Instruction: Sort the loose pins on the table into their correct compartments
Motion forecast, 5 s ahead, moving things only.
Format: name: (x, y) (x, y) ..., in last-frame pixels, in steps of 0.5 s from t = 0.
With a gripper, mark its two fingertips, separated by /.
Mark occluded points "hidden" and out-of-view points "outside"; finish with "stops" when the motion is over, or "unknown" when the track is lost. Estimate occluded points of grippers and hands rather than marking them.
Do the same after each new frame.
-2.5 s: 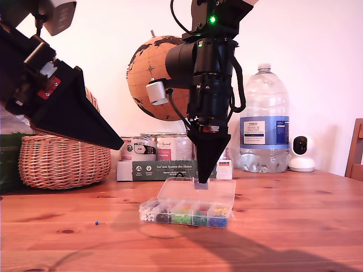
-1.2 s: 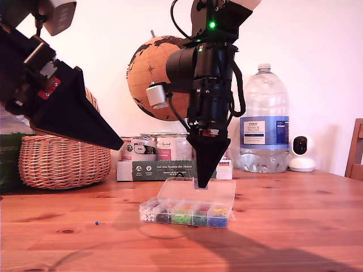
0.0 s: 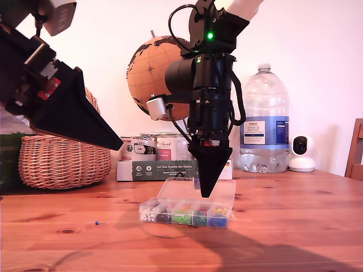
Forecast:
robot's left gripper: (120, 148)/(120, 148) (119, 150)/(119, 150) (101, 147)/(101, 147) (83, 140)/(83, 140) (78, 150)/(78, 151) (78, 156)/(80, 156) (81, 173)/(85, 174) (91, 200)/(94, 201) (93, 199)/(95, 201) (87, 197)/(86, 200) (91, 208)/(89, 212)
robot's right gripper: (206, 198)/(205, 197) (192, 194)/(192, 194) (164, 133)/(164, 133) (160, 129)/(160, 129) (159, 131)/(160, 131) (153, 145)/(154, 145) (155, 151)/(156, 151) (157, 157)/(157, 156) (151, 149)/(152, 149) stops

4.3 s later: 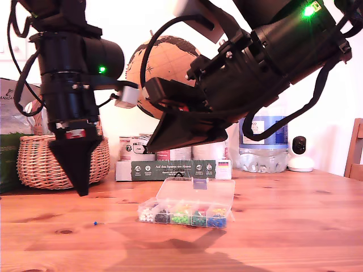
robot's left gripper: (84, 194)/(85, 196) (88, 210)/(86, 214) (92, 210)/(90, 214) (95, 213)/(93, 216) (94, 221)/(92, 225) (96, 221)/(94, 225) (94, 223)/(92, 227) (93, 224)/(92, 226) (94, 225)/(93, 226) (94, 225)/(94, 226) (98, 227)/(98, 227)
robot's right gripper: (149, 149)/(149, 149) (149, 149)/(149, 149) (149, 149)/(149, 149) (148, 149)/(149, 148) (147, 146)/(148, 146) (147, 146)/(148, 146) (147, 145)/(148, 145) (147, 145)/(148, 145) (147, 145)/(148, 145) (147, 145)/(148, 145) (156, 147)/(156, 147)

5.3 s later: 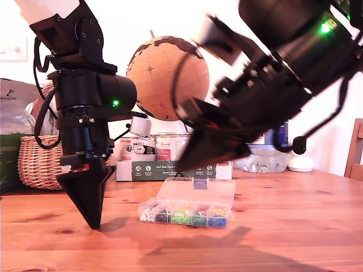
robot's left gripper: (96, 228)/(95, 228) (98, 212)/(97, 212) (124, 181)/(124, 181) (154, 174)/(154, 175) (182, 164)/(182, 164) (206, 168)/(206, 168) (217, 190)/(217, 190) (222, 191)/(222, 192) (223, 203)/(223, 203) (222, 201)/(222, 201) (221, 201)/(221, 202)
robot's right gripper: (176, 171)/(176, 171) (219, 179)/(219, 179) (232, 191)/(232, 190) (244, 171)/(245, 171) (258, 188)/(258, 188) (258, 187)/(258, 187) (257, 187)/(257, 187) stops

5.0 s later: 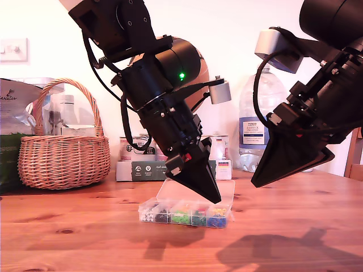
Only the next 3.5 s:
robot's left gripper: (221, 201)/(221, 202) (213, 207)/(213, 207) (213, 136)/(213, 136) (167, 113)/(167, 113) (95, 89)/(95, 89) (38, 84)/(38, 84) (5, 71)/(5, 71) outside
robot's right gripper: (254, 186)/(255, 186) (248, 177)/(248, 177) (258, 116)/(259, 116) (315, 80)/(316, 80) outside outside outside outside

